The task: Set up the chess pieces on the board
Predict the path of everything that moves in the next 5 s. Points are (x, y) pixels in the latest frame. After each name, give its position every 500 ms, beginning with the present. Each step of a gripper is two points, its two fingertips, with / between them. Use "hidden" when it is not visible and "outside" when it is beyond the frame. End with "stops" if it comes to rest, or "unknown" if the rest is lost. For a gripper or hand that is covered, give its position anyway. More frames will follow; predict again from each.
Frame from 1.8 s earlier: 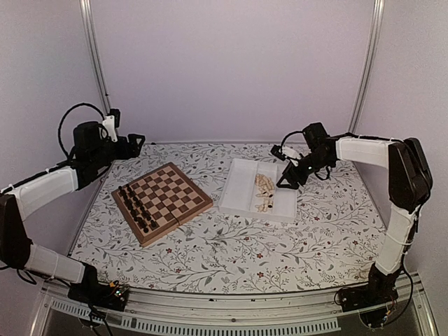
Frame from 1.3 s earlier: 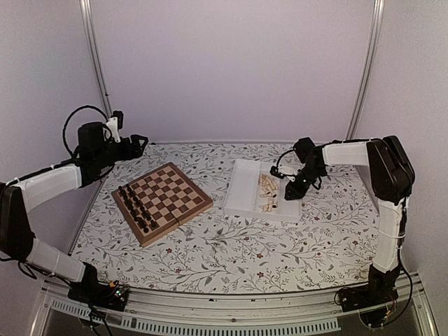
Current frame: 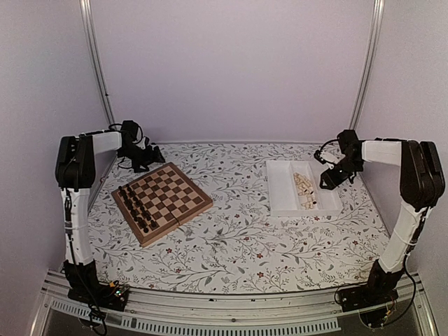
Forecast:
wooden chessboard with dark pieces: (162, 202) (168, 209) (176, 222) (176, 223) (179, 223) (195, 221) (216, 220) (228, 220) (232, 221) stops
white plastic tray: (303, 188) (303, 188) (303, 188) (303, 188) (303, 188) (303, 188) (303, 188) (311, 193) (319, 196) stops
cream chess piece: (298, 177) (298, 177) (298, 177) (298, 177) (298, 177) (298, 177) (298, 177) (306, 181) (314, 184) stops
cream chess pawn: (296, 176) (296, 176) (296, 176) (296, 176) (296, 176) (296, 176) (296, 176) (304, 180) (312, 183) stops
tall cream chess piece: (304, 193) (304, 193) (304, 193) (304, 193) (304, 193) (304, 193) (304, 193) (312, 197) (320, 201) stops
cream chess piece: (309, 198) (309, 198) (309, 198) (309, 198) (309, 198) (309, 198) (309, 198) (316, 202) (325, 206) stops
robot's left gripper: (149, 169)/(165, 161) (172, 177)/(187, 171) (172, 171)/(191, 169) (118, 208)/(118, 208) (130, 225)/(130, 225) (153, 223)/(153, 223) (176, 217)/(176, 217) (184, 218)/(184, 218) (179, 212)/(179, 212) (195, 122)/(207, 123) (208, 152)/(219, 156)
robot's right gripper: (322, 186)/(330, 181) (324, 188)/(333, 181) (325, 193)/(334, 186) (322, 192)/(330, 185) (320, 191)/(329, 184) (322, 199)/(330, 191) (325, 200)/(334, 192) (333, 212)/(341, 203) (344, 214)/(353, 205) (326, 170)/(333, 164) (309, 180)/(315, 175)

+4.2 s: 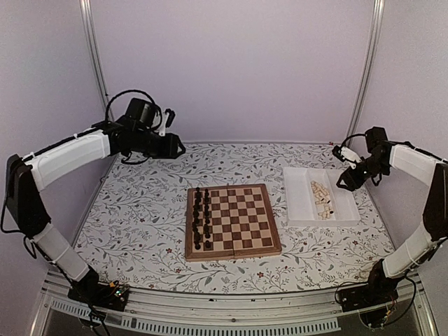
cream chess piece: (315, 185) (315, 185) (315, 185) (315, 185) (315, 186) (317, 178) (308, 178) (300, 177) (291, 175) (286, 173) (276, 182)
cream chess pawn: (313, 183) (313, 183) (313, 183) (313, 183) (313, 185) (315, 181) (306, 182) (297, 180) (289, 178) (281, 179) (242, 160)
robot's left gripper: (175, 154)/(186, 154) (205, 144)/(216, 146) (209, 152)/(220, 155) (210, 152)/(221, 155) (212, 153)/(223, 156) (212, 153)/(223, 157) (213, 156)/(224, 159) (240, 182)/(249, 190) (272, 178)/(280, 189) (282, 180)/(284, 182) (238, 161)/(239, 161)
robot's right gripper: (338, 185)/(347, 177) (312, 178)/(319, 172) (310, 182)/(315, 178) (311, 181)/(315, 179) (314, 185)/(317, 183) (319, 173)/(321, 172) (311, 173)/(312, 172) (299, 163)/(299, 163) (293, 166)/(292, 165) (292, 169)/(292, 168) (286, 167)/(286, 166)

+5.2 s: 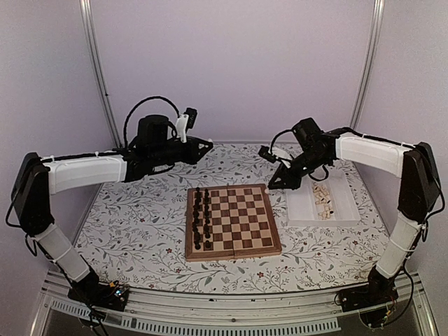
cream chess piece: (267, 190) (262, 209) (262, 212) (263, 213) (263, 213) (263, 213) hidden hidden hidden (263, 213) (263, 213)
cream chess pawn: (210, 141) (197, 143) (197, 143) (197, 143) (213, 163) (229, 183) hidden hidden hidden (249, 192) (248, 194)
robot's left gripper: (210, 146)/(212, 146) (197, 148)/(198, 148) (197, 148)/(198, 148) (197, 148)/(199, 148) (198, 150)/(199, 150) (223, 168)/(224, 169) (238, 217)/(238, 217) (244, 216)/(244, 216) (246, 215)/(246, 215) (232, 197)/(235, 203) (243, 181)/(247, 188)
robot's right gripper: (270, 187)/(271, 185) (263, 207)/(264, 205) (262, 212)/(262, 209) (262, 214)/(263, 212) (264, 220)/(266, 211) (277, 200)/(277, 188) (269, 216)/(264, 199) (250, 221)/(246, 204) (248, 214)/(246, 209) (253, 197)/(252, 193) (251, 199)/(250, 195)

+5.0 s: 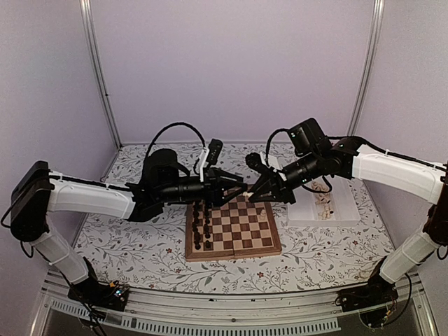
cream chess pawn: (248, 194) (250, 192) (252, 190) (254, 189) (257, 188) hidden hidden hidden hidden hidden (258, 242)
robot's left gripper: (243, 181)/(247, 188) (245, 183)/(248, 188) (250, 185)/(252, 188) (251, 187)/(252, 188) (256, 192)/(257, 194) (254, 229)/(255, 231) (258, 237)/(259, 240) (258, 240)/(259, 242) (257, 239)/(260, 245) (256, 232)/(260, 243) (226, 149)/(236, 158)
robot's right gripper: (251, 199)/(250, 195) (251, 197)/(250, 193) (252, 194)/(252, 191) (253, 195)/(253, 189) (296, 178)/(299, 164) (301, 173)/(308, 162) (300, 174)/(308, 164) (300, 174)/(308, 164) (300, 175)/(307, 165) (299, 175)/(307, 165) (277, 193)/(280, 181)

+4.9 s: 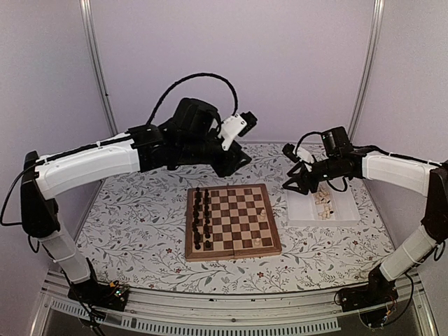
cream chess piece: (263, 213) (263, 213) (263, 213) (263, 213) (264, 222) stops
robot's left gripper: (240, 151)/(250, 162) (210, 164)/(220, 171) (208, 155)/(220, 162) (208, 155)/(220, 162) (208, 155)/(220, 162) (208, 156)/(220, 163) (208, 157)/(220, 164) (209, 156)/(221, 164) (212, 159)/(223, 166) stops
robot's right gripper: (283, 187)/(288, 175) (264, 210)/(266, 198) (260, 218)/(261, 210) (261, 215)/(261, 212) (263, 219)/(263, 217) (262, 221)/(262, 219) (262, 225)/(263, 217) (296, 183)/(299, 177) (321, 189)/(322, 186) (320, 200)/(322, 196) (321, 202)/(322, 197)

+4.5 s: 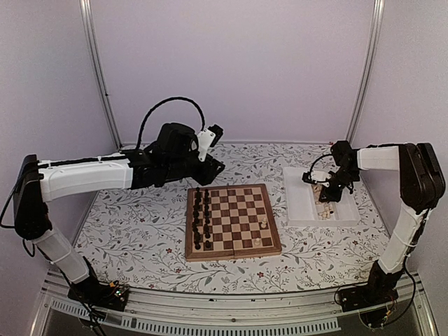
tall cream chess piece: (321, 202) (321, 202) (320, 202) (317, 199) (311, 192) (301, 190) (293, 199) (289, 204) (284, 223) (302, 255) (315, 276)
cream chess piece: (326, 207) hidden hidden hidden hidden (300, 196) (292, 203) (285, 204) (265, 202) (258, 204) hidden
robot's left gripper: (212, 160)/(224, 168) (213, 159)/(224, 167) (213, 160)/(225, 168) (215, 161)/(226, 169) (226, 172)/(237, 179) (264, 184)/(271, 183) (285, 195)/(291, 193) (287, 195)/(288, 195) (260, 196)/(261, 197) (254, 200)/(255, 200) (277, 222)/(278, 224)
robot's right gripper: (320, 200)/(322, 196) (321, 202)/(323, 197) (323, 209)/(324, 202) (326, 205)/(327, 200) (325, 201)/(327, 197) (302, 200)/(302, 194) (294, 207)/(294, 201) (292, 208)/(292, 201) (295, 211)/(295, 209) (298, 213)/(298, 211) (313, 199)/(318, 190)

